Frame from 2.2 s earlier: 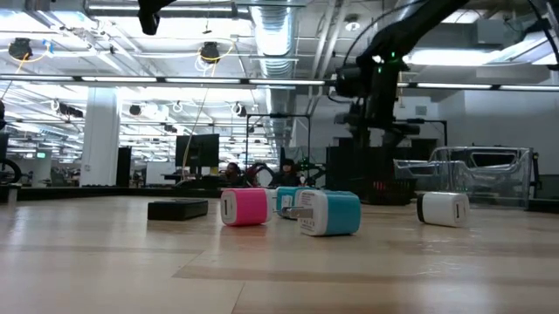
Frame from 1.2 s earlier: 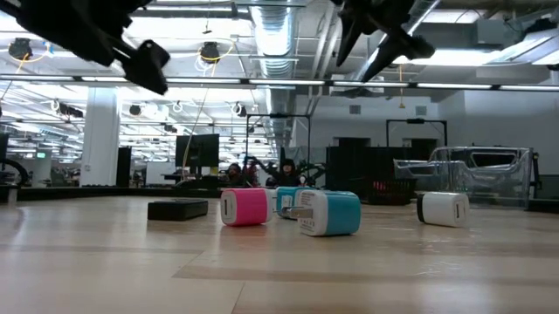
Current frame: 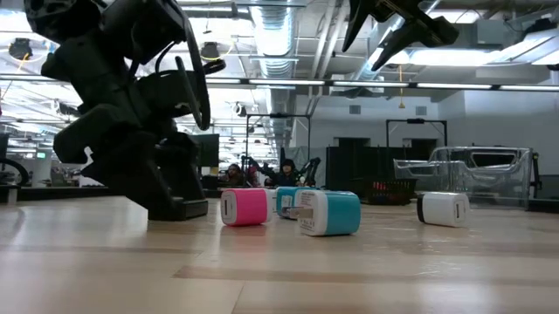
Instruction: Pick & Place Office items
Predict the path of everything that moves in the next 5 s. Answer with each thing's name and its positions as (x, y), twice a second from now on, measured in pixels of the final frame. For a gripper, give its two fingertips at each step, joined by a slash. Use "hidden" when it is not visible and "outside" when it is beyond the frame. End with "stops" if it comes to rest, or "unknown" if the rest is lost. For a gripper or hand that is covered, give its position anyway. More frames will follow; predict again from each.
black rectangular power bank: (178, 209) (180, 208) hidden hidden hidden hidden hidden hidden (286, 7) (331, 62) (376, 117)
robot's left gripper: (202, 207)/(176, 216) (194, 214)/(178, 219) (220, 101)/(201, 58) (242, 15)/outside (272, 2)/outside outside outside (276, 1)/outside outside outside (167, 33)/outside
robot's right gripper: (346, 53)/(372, 71) (346, 53)/(372, 71) (312, 11)/(327, 38) outside outside outside outside outside (280, 3)/(281, 7) (338, 101)/(340, 102) (370, 130)/(373, 131)

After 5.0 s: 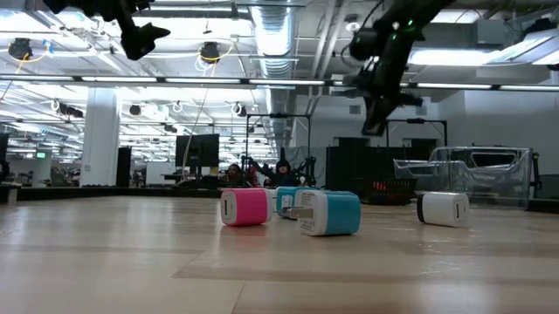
black rectangular power bank: (376, 117) (371, 160) (377, 175) (383, 181) stops
white wall charger: (268, 201) (268, 201) (268, 201) (268, 201) (268, 201) (268, 201) (268, 201) (268, 201) (268, 201) (268, 201) (287, 96)
robot's left gripper: (167, 33)/outside (166, 33)/outside (168, 38)/outside (156, 71)/(141, 32) (146, 105)/(126, 64) (208, 84)/(186, 51) (245, 129)/(228, 118) (278, 169)/(267, 167) (281, 193)/(276, 193) (287, 197)/(284, 195) (293, 102)/(286, 81)
robot's right gripper: (370, 130)/(373, 131) (366, 171)/(370, 172) (361, 157)/(375, 158) (375, 100)/(385, 107) (428, 42)/(446, 55) (460, 31)/(488, 46) (464, 8)/(498, 26) outside/(486, 12) outside/(484, 6) outside/(482, 6) outside

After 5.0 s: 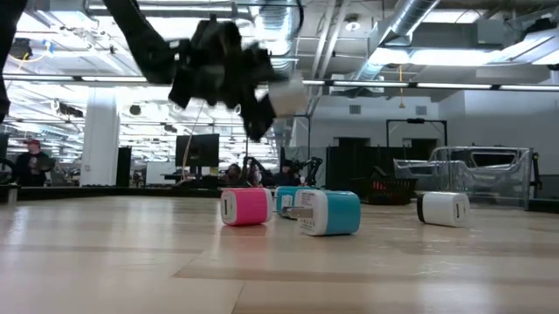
white wall charger: (287, 96) (286, 68) (285, 40) (285, 21) (317, 22) (414, 67) (432, 107) (437, 141) (433, 155) (433, 159) (429, 169)
robot's left gripper: (293, 102)/(286, 81) (291, 48)/(284, 23) (290, 45)/(285, 19) (286, 32)/(280, 5) (253, 14)/outside outside outside outside outside outside outside
robot's right gripper: outside outside (282, 20)/(283, 24) (281, 34)/(282, 34) (312, 30)/(315, 34) (407, 76)/(417, 75) (422, 124)/(432, 124) (429, 146)/(440, 147) (432, 159)/(443, 160) (425, 163)/(437, 164) (424, 169)/(436, 170)

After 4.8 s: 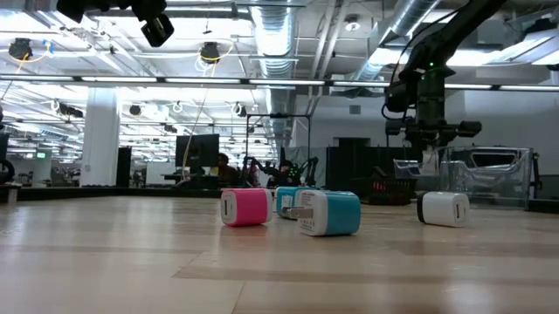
white wall charger: (429, 162) (428, 179) (429, 187) (429, 195) stops
robot's right gripper: (423, 168)/(435, 168) (419, 170)/(436, 170) (398, 148)/(413, 150) (334, 101)/(342, 105) (310, 162)/(326, 162) (311, 169)/(328, 176) (323, 178)/(337, 182) (320, 196)/(335, 198) (324, 209)/(337, 210) (304, 190)/(312, 193) (312, 144)/(321, 147)

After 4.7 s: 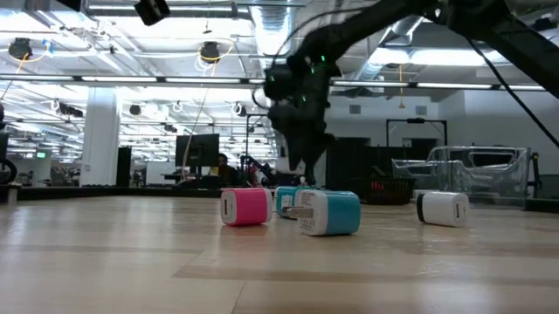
black and white USB charger: (443, 209) (443, 209) (443, 209) (443, 209) (443, 209) (443, 209) (443, 209) (443, 209) (443, 209) (440, 209) (428, 208)
robot's right gripper: (293, 170)/(302, 174) (335, 142)/(342, 143) (386, 118)/(398, 121) (436, 150)/(452, 152) (424, 171)/(440, 173) (417, 175)/(442, 178) (400, 140)/(425, 148) (404, 101)/(438, 120) (412, 149)/(454, 158) (417, 184)/(444, 183) (416, 203)/(449, 198)

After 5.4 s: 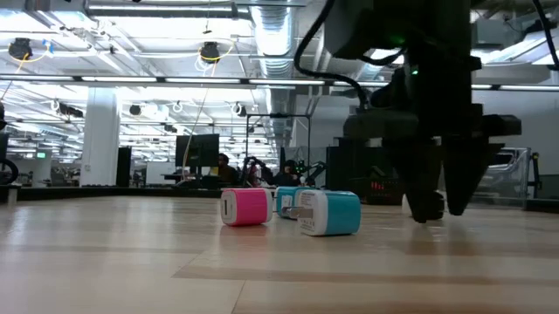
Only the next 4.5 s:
black and white USB charger: (423, 205) (423, 205) (423, 205) (423, 205) (412, 199) (392, 190) (404, 143) (425, 87) (441, 99) (451, 120)
robot's left gripper: outside outside outside outside outside outside outside outside (133, 36)/(123, 21) (135, 34)/(123, 18)
robot's right gripper: (422, 221)/(453, 215) (399, 185)/(440, 184) (388, 198)/(423, 193) (400, 210)/(432, 203) (402, 215)/(432, 208) (400, 211)/(414, 209) (376, 106)/(389, 108) (415, 91)/(427, 93) (433, 103)/(446, 104) (444, 126)/(456, 125)

